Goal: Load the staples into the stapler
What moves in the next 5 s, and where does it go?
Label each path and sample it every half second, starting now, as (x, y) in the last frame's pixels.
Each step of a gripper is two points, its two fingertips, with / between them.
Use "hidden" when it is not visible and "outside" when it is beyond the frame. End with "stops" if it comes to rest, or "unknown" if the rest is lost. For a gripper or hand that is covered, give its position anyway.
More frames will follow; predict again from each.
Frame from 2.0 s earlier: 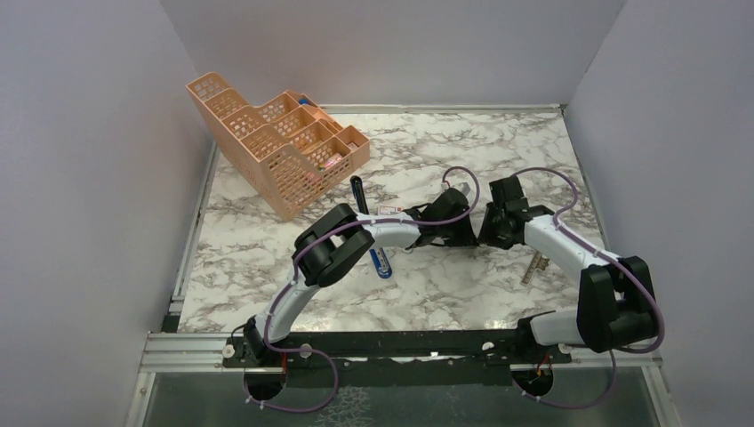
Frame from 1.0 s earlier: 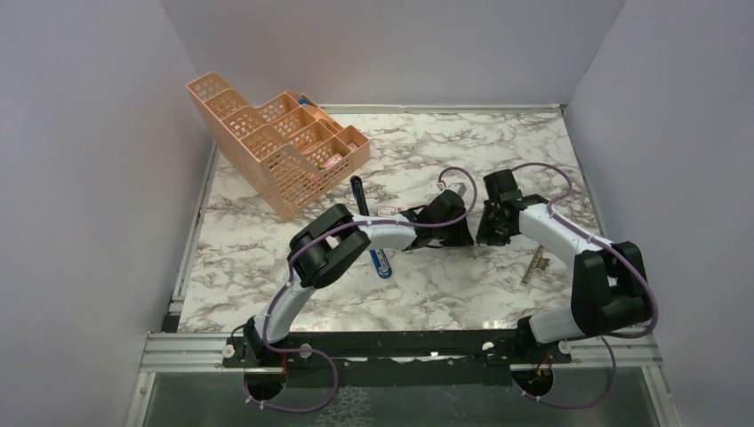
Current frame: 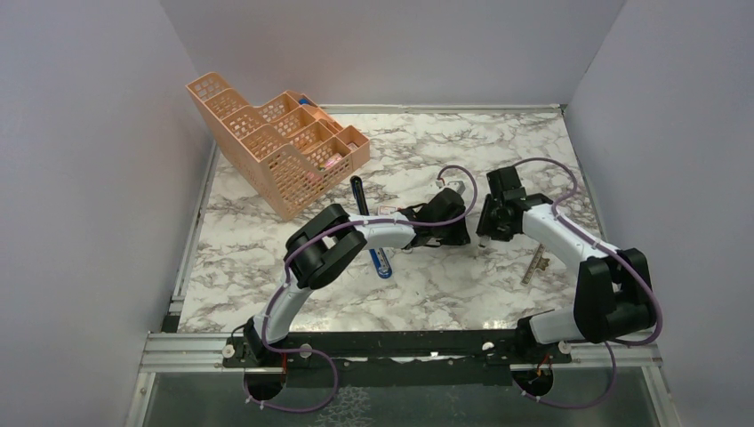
small pink stapler: hidden hidden hidden (405, 231) (405, 231) (405, 231) (405, 231) (416, 234) (428, 238) stops
robot's left gripper: (464, 240)/(468, 240) (464, 240)/(468, 240) (460, 239)/(467, 239) (437, 222)/(444, 223) (382, 229)/(391, 229) (376, 230)/(385, 229) (384, 232)/(392, 231) (399, 242)/(404, 242) (414, 250)/(419, 249) (422, 254)/(424, 254) (425, 254)/(426, 254)
robot's right gripper: (481, 233)/(492, 237) (482, 240)/(488, 242) (481, 227)/(494, 232) (468, 213)/(484, 217) (403, 209)/(421, 208) (395, 210)/(411, 208) (401, 212)/(408, 211) (412, 214)/(418, 213) (424, 217)/(430, 216) (426, 218)/(432, 218) (427, 223)/(434, 223)

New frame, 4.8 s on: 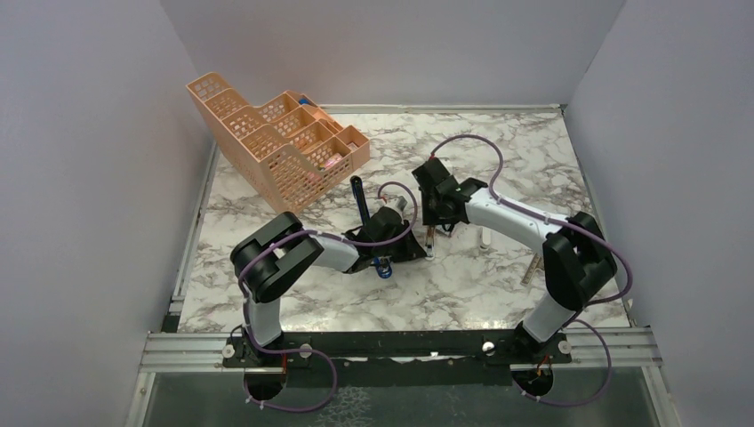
robot's left gripper: (425, 254)/(425, 254) (425, 254)/(426, 254) (427, 252)/(427, 251) (426, 251)/(426, 251) (417, 251)/(419, 250) (397, 229)/(404, 229) (383, 235)/(390, 234) (382, 234)/(388, 233) (379, 234)/(386, 233) (377, 233)/(384, 232) (357, 231)/(368, 228)
robot's right gripper: (427, 220)/(433, 220) (428, 227)/(435, 227) (428, 243)/(433, 243) (425, 240)/(429, 240) (429, 237)/(437, 237) (427, 244)/(445, 243) (429, 248)/(437, 248) (430, 253)/(437, 253) (429, 253)/(437, 252) (425, 249)/(440, 248) (412, 227)/(433, 225)

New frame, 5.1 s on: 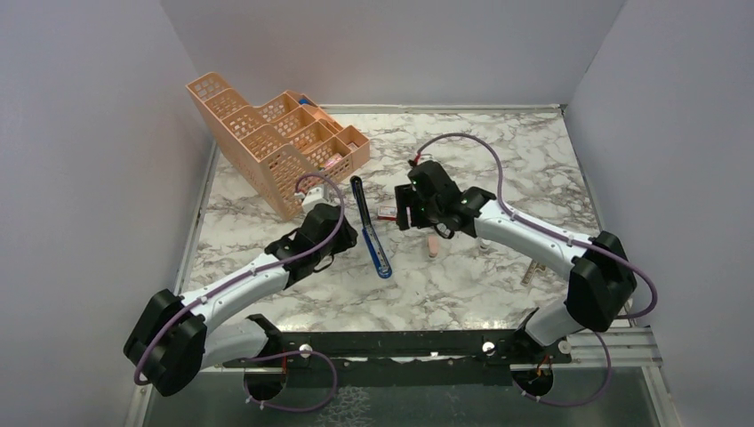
blue and black stapler: (370, 228) (370, 228) (370, 228) (371, 228) (370, 230) (374, 232) (379, 237) stops
robot's left gripper: (345, 235)/(356, 232) (328, 262)/(343, 256) (340, 267)/(356, 260) (360, 268)/(369, 263) (371, 263)/(376, 260) (380, 259)/(380, 259) (382, 257)/(382, 257) stops
robot's right gripper: (398, 221)/(420, 216) (351, 190)/(376, 182) (343, 181)/(360, 175) (347, 182)/(356, 178) (355, 185)/(364, 182) (359, 187)/(367, 184) (369, 209)/(376, 206) (377, 229)/(383, 226) (387, 250)/(392, 248) (387, 250)/(402, 245) (391, 255)/(397, 253)

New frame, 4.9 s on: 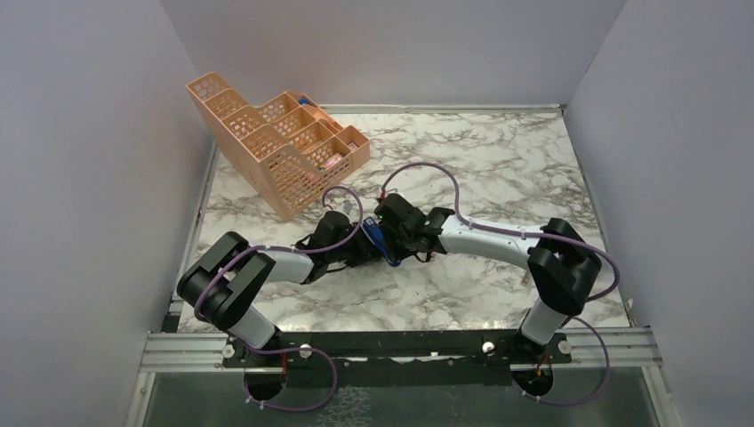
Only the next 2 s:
robot's left gripper: (379, 254)/(382, 252) (375, 254)/(378, 253) (353, 251)/(363, 248) (290, 205)/(324, 197) (223, 207)/(265, 197)
robot's right gripper: (392, 255)/(398, 252) (388, 252)/(394, 249) (390, 248)/(411, 240) (450, 214)/(487, 210) (510, 193)/(550, 197)

